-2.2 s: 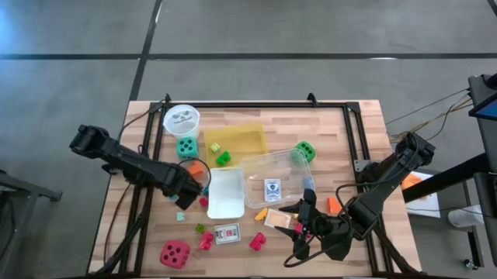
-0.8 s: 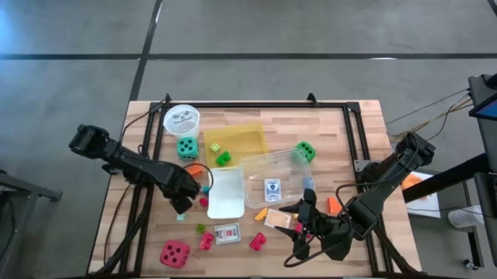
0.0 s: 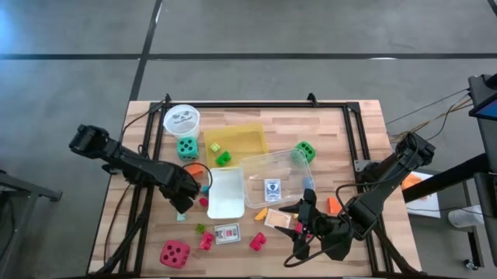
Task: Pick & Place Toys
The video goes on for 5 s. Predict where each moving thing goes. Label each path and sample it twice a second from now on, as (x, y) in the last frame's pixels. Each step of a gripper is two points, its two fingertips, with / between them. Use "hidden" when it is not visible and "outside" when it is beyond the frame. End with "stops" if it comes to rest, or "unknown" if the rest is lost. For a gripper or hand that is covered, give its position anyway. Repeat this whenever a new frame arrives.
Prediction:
robot's left gripper: (171, 197)/(174, 201) (175, 189)/(179, 193) (195, 168)/(199, 172) (208, 150)/(212, 154) (224, 141)/(226, 145) (228, 138)/(231, 142) (231, 143)/(233, 147) (229, 153)/(231, 157) (228, 155)/(229, 160) stops

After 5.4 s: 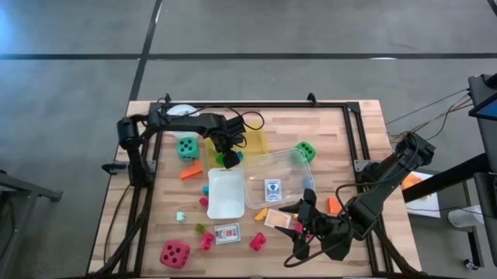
robot's left gripper: (228, 152)/(232, 161) (225, 152)/(230, 161) (221, 147)/(226, 156) (208, 156)/(214, 166) (193, 186)/(201, 196) (170, 203)/(181, 209) (171, 210)/(183, 214) (172, 214)/(184, 216) (173, 216)/(184, 219) (178, 217)/(181, 218) (179, 220)/(183, 221)

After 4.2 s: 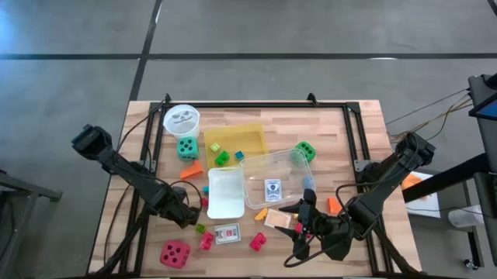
robot's left gripper: (176, 217)/(183, 219) (178, 218)/(181, 219) (174, 216)/(178, 218) (177, 189)/(180, 192) (198, 148)/(201, 151) (210, 134)/(213, 137) (224, 134)/(226, 137) (226, 141)/(228, 144) (227, 143)/(229, 146) stops

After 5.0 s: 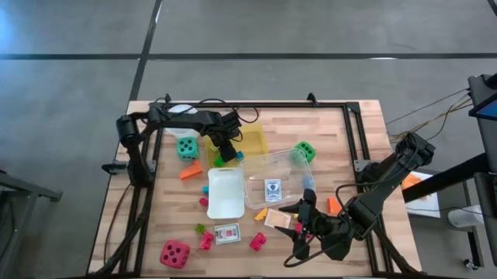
robot's left gripper: (226, 147)/(228, 150) (226, 147)/(228, 150) (225, 145)/(229, 153) (224, 142)/(230, 153) (221, 140)/(227, 151) (212, 138)/(219, 149) (204, 153)/(211, 163) (198, 166)/(205, 178) (191, 186)/(196, 199) (191, 187)/(197, 200) (193, 183)/(198, 197)
robot's right gripper: (275, 227)/(279, 210) (275, 227)/(279, 210) (275, 227)/(279, 211) (275, 227)/(279, 211) (275, 227)/(279, 210) (275, 227)/(279, 210) (275, 227)/(279, 210) (273, 230)/(277, 214) (287, 212)/(294, 201) (313, 158)/(323, 154) (319, 139)/(331, 138)

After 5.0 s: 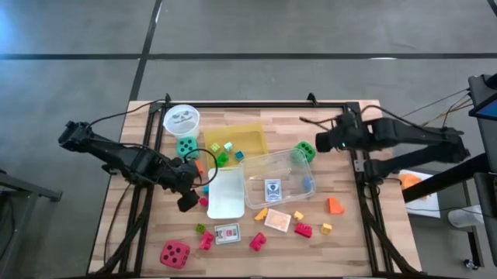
large green die: (304, 153) (304, 153) (304, 153) (303, 153) (303, 153) (302, 153) (304, 153) (307, 146) (308, 139) (306, 135) (304, 132)
robot's left gripper: (193, 183)/(198, 197) (193, 183)/(198, 197) (193, 183)/(198, 197) (193, 183)/(199, 197) (200, 182)/(206, 196) (201, 181)/(206, 195) (201, 180)/(207, 194) (202, 177)/(208, 190) (203, 175)/(210, 188) (204, 174)/(211, 187) (220, 162)/(227, 175)
robot's right gripper: (319, 139)/(331, 138) (309, 141)/(319, 140) (308, 146)/(317, 145) (305, 148)/(313, 146) (304, 153)/(311, 151) (307, 154)/(308, 154) (309, 152)/(310, 152) (313, 144)/(313, 143) (316, 134)/(316, 134) (319, 129)/(319, 128) (315, 129)/(315, 128)

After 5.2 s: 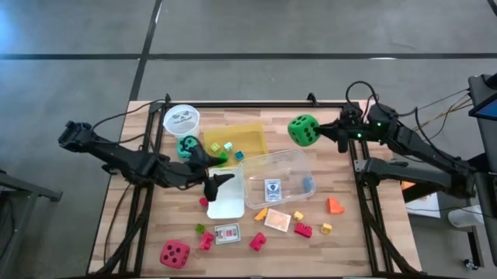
large green die: (304, 130) (293, 137) (282, 143) (269, 150) (260, 155) (256, 159) (256, 165) (255, 169) (255, 171) stops
robot's left gripper: (227, 161)/(234, 175) (231, 158)/(236, 173) (232, 158)/(237, 176) (234, 153)/(240, 172) (241, 155)/(246, 175) (245, 159)/(247, 181) (250, 157)/(253, 179) (251, 162)/(252, 180) (252, 171)/(252, 179) (248, 175)/(248, 179) (244, 177)/(244, 180)
robot's right gripper: (314, 130)/(314, 129) (313, 135)/(312, 134) (293, 142)/(293, 141) (281, 150)/(281, 149) (272, 153)/(271, 152) (269, 157)/(269, 156) (266, 163)/(265, 162) (260, 167)/(260, 166) (261, 169)/(258, 164) (263, 174)/(257, 164) (263, 174)/(257, 164)

